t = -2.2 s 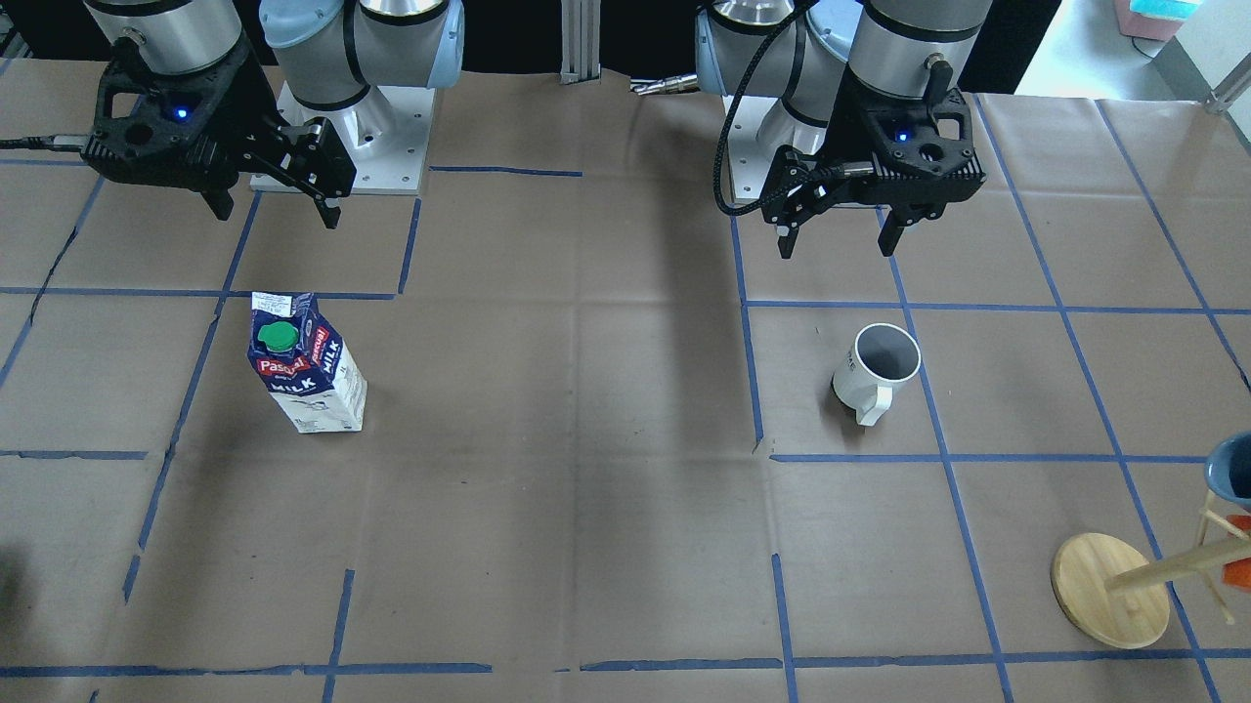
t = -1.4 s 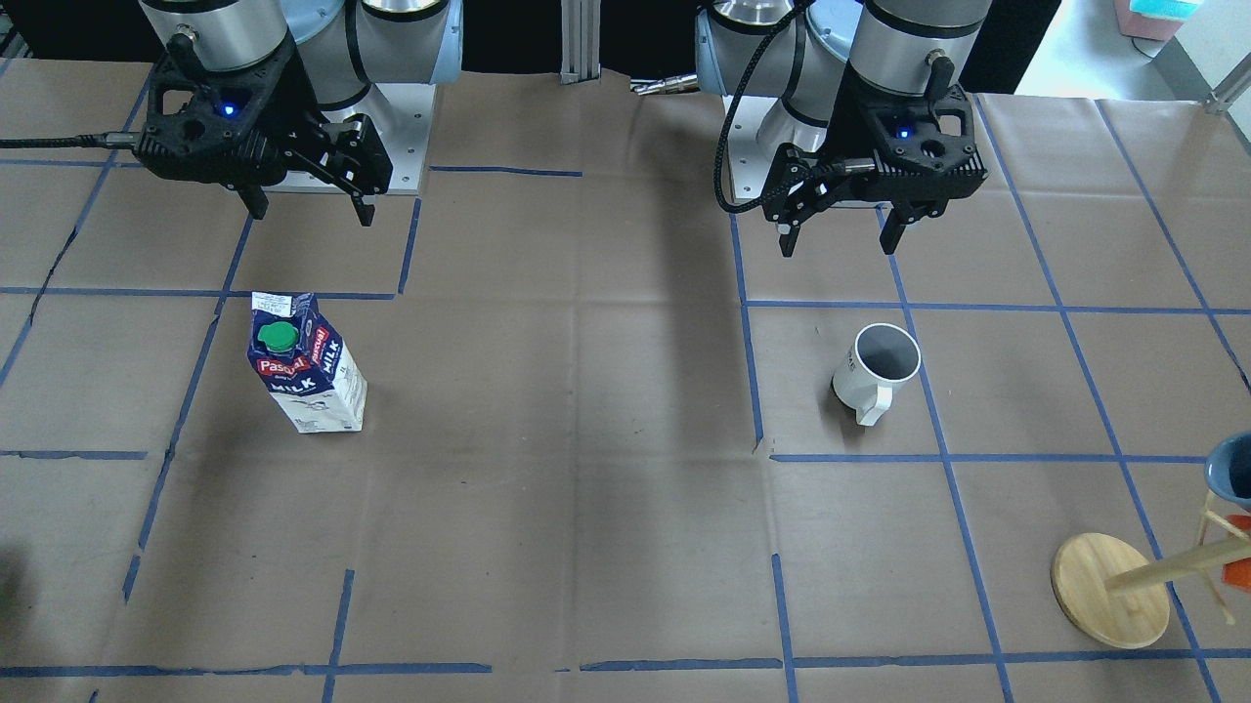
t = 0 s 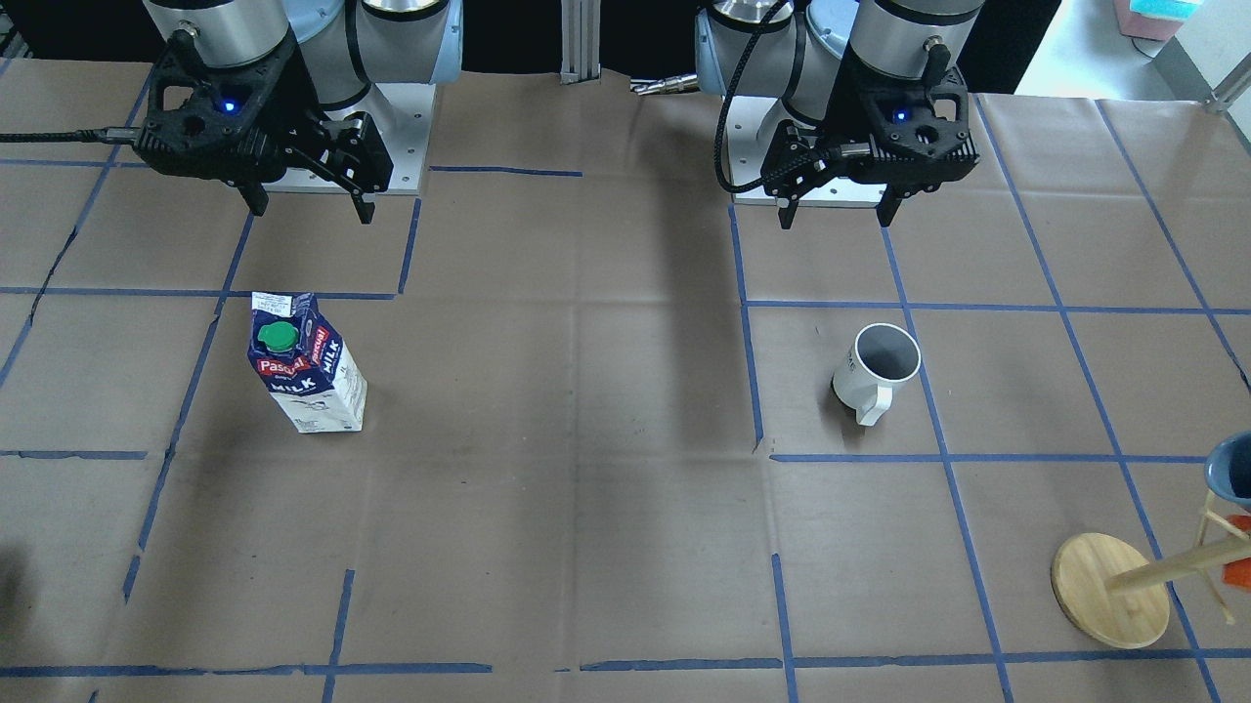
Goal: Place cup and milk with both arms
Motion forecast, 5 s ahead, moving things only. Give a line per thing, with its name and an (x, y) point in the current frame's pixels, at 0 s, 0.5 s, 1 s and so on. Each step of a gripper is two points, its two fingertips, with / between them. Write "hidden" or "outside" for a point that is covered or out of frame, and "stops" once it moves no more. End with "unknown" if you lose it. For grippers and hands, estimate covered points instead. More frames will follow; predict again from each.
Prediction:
white mug: (876, 371) (876, 371) (876, 371) (876, 371) (876, 371) (876, 371) (876, 371) (877, 387) (865, 412) (766, 468) (667, 524)
robot's left gripper: (877, 221)/(788, 222) (883, 227)/(796, 230) (924, 272)/(842, 272) (956, 308)/(882, 306) (968, 342)/(897, 340) (950, 362)/(886, 359) (930, 365)/(884, 363) (909, 369)/(907, 369) (907, 402)/(904, 401) (803, 475)/(800, 475) (700, 527)/(696, 527)
robot's right gripper: (365, 217)/(267, 209) (365, 218)/(267, 210) (365, 218)/(268, 209) (365, 219)/(268, 210) (361, 221)/(263, 213) (354, 224)/(256, 215) (350, 226)/(251, 218) (341, 227)/(242, 220) stops

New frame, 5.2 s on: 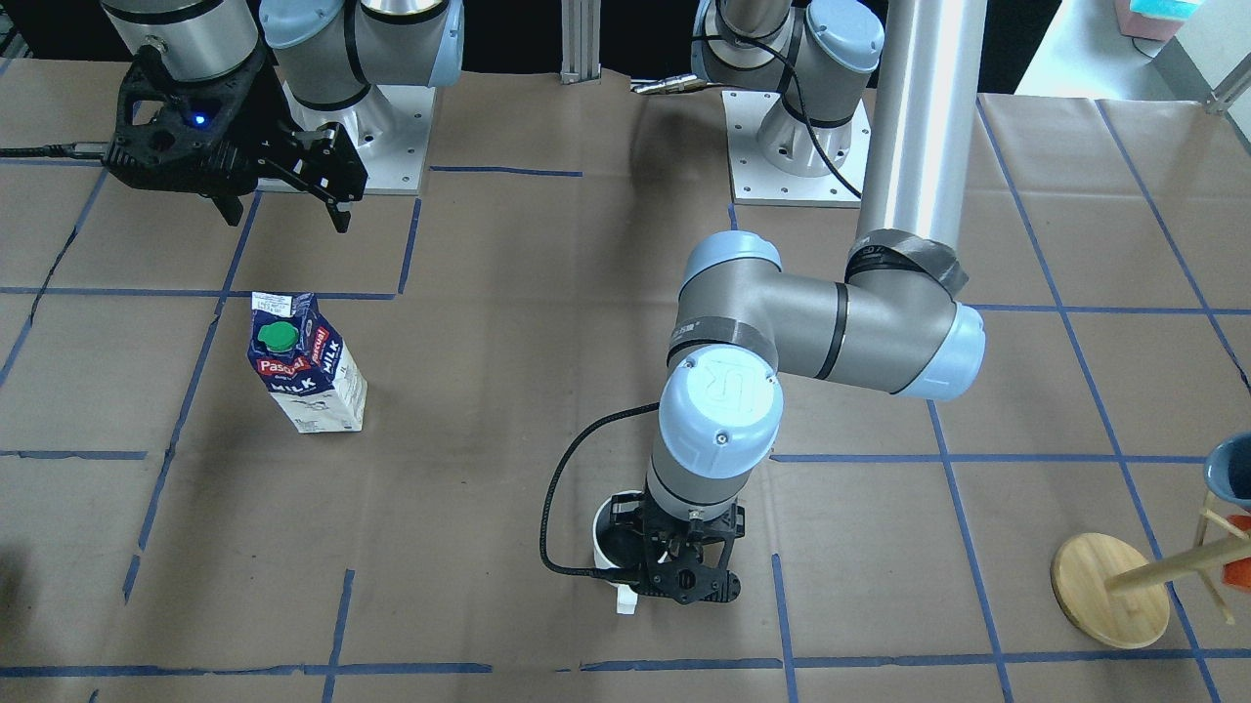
robot's left gripper: (671, 538)/(668, 538) (651, 544)/(648, 544) (650, 546)/(646, 546) (681, 548)/(619, 541) (732, 424)/(639, 414) (790, 203)/(694, 192) (819, 189)/(727, 183) (829, 189)/(741, 186) stops
robot's right gripper: (341, 226)/(242, 219) (341, 226)/(242, 219) (341, 226)/(242, 219) (341, 226)/(242, 219) (335, 228)/(235, 222) (269, 235)/(168, 228) (272, 260)/(177, 253) (307, 300)/(220, 296) (322, 326)/(238, 326) (327, 343)/(245, 343) (322, 347)/(253, 347)

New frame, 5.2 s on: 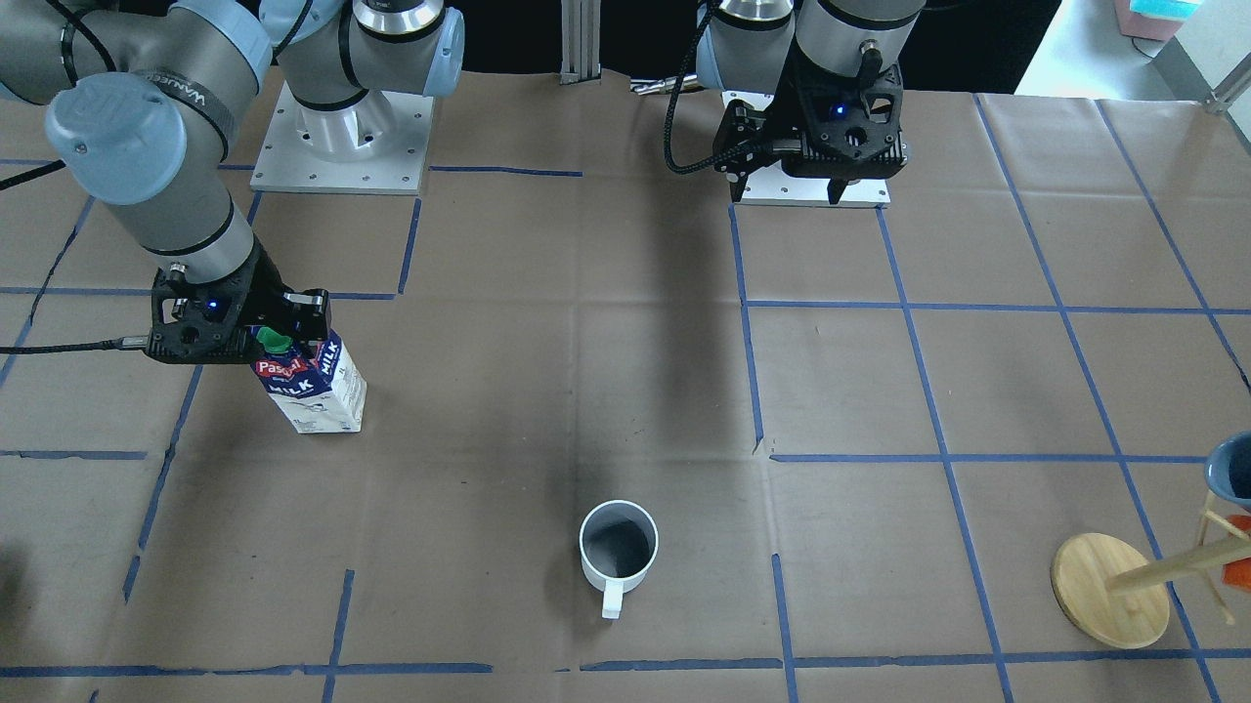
blue and white milk carton with green cap: (307, 365) (287, 374) (298, 402) (377, 471) (456, 540) (501, 557) (526, 558) stops
robot's left gripper: (827, 197)/(740, 194) (824, 215)/(737, 213) (822, 228)/(736, 225) stops
robot's right gripper: (314, 350)/(262, 350) (289, 358)/(240, 358) (268, 350)/(215, 349) (293, 409)/(233, 410) (453, 527)/(396, 527) (530, 553)/(480, 552) (546, 549)/(492, 548) (549, 539)/(453, 536) (443, 443)/(333, 444) (354, 289)/(249, 284) (351, 241)/(256, 232)

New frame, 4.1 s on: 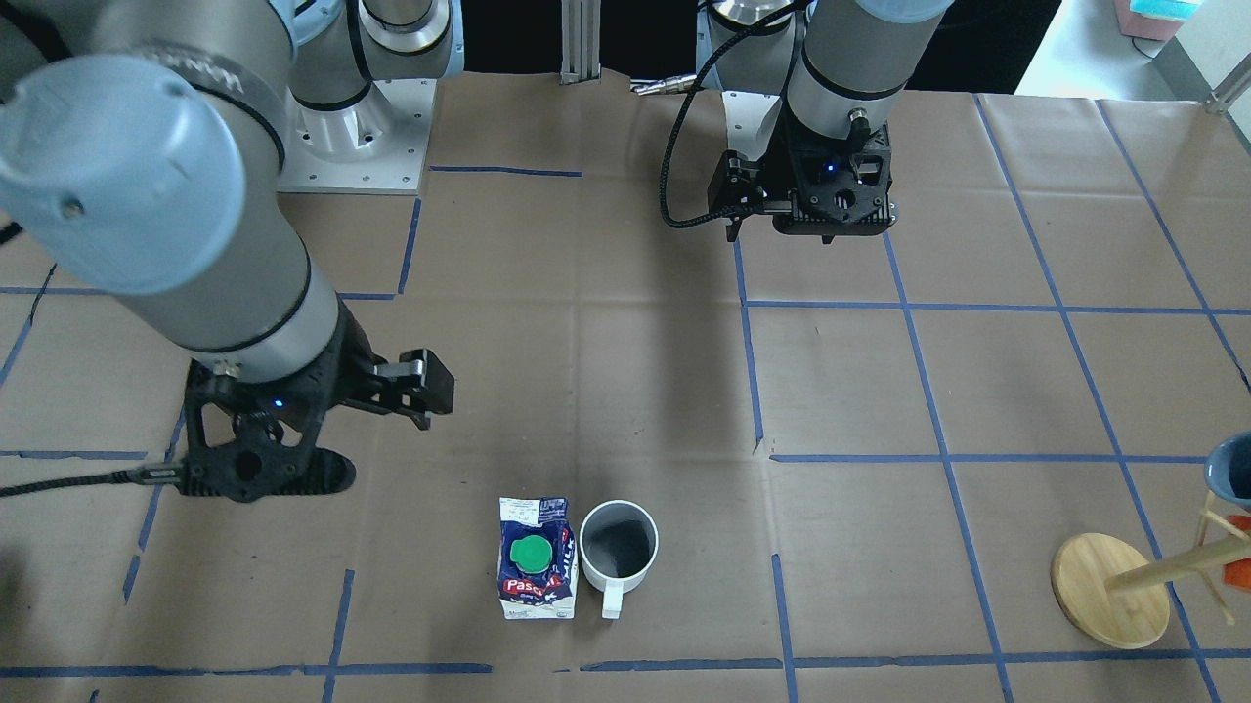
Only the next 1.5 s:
robot's right gripper: (424, 418)/(314, 419) (347, 274)/(243, 268) (351, 240)/(257, 231) (352, 237)/(258, 229)

